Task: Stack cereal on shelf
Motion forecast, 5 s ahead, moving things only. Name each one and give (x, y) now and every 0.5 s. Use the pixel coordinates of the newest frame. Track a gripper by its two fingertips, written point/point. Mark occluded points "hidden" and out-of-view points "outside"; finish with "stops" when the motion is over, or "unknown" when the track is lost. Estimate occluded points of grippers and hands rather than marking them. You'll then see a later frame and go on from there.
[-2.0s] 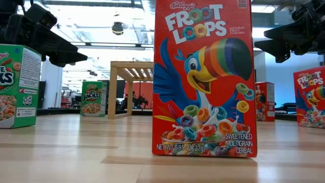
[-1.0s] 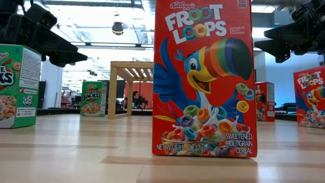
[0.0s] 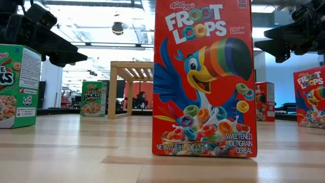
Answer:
robot's right gripper: (263, 36)/(254, 47) (263, 36)/(254, 47) (263, 36)/(254, 47) (263, 36)/(254, 47) (262, 37)/(254, 47) (259, 20)/(254, 37) (256, 5)/(253, 24) outside/(251, 18) (254, 6)/(261, 24) (257, 1)/(266, 18) (261, 7)/(276, 22)

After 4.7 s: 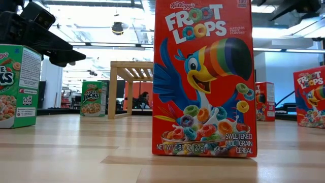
red Froot Loops cereal box: (315, 97) (315, 97) (315, 97) (315, 97) (315, 97) (316, 97) (315, 97) (314, 97) (314, 97) (315, 97) (293, 73)
robot's right gripper: (259, 6)/(271, 21) (261, 9)/(277, 23) (275, 25)/(296, 34) (297, 44)/(318, 46) (301, 59)/(323, 59) (308, 72)/outside (304, 69)/outside (307, 69)/outside (309, 74)/outside (315, 77)/outside (297, 57)/(310, 57)

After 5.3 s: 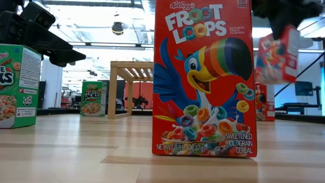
robot's right gripper: (277, 39)/(287, 41) (245, 17)/(251, 22) (220, 16)/(223, 19) (221, 33)/(220, 34) (220, 35)/(219, 36) (221, 35)/(220, 36) (221, 35)/(220, 36) (219, 34)/(218, 35) (219, 38)/(218, 38) stops

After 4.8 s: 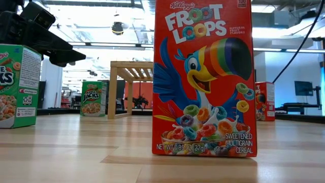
robot's right gripper: (220, 39)/(219, 39) (218, 33)/(218, 34) (217, 12)/(219, 15) (218, 15)/(223, 20) (214, 41)/(221, 44) (213, 54)/(221, 56) (207, 51)/(216, 54) (202, 57)/(211, 60) (204, 60)/(211, 63) (206, 62)/(214, 64) (205, 62)/(213, 64)

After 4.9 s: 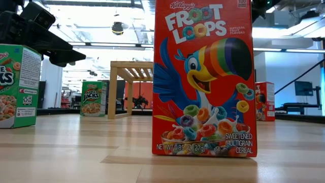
robot's right gripper: (205, 62)/(213, 64) (206, 63)/(214, 64) (204, 56)/(211, 60) (200, 34)/(209, 44) (204, 21)/(218, 37) (206, 26)/(225, 41) (207, 45)/(230, 55) (207, 53)/(231, 61) (206, 66)/(230, 73) (213, 69)/(236, 74) (218, 70)/(231, 74)

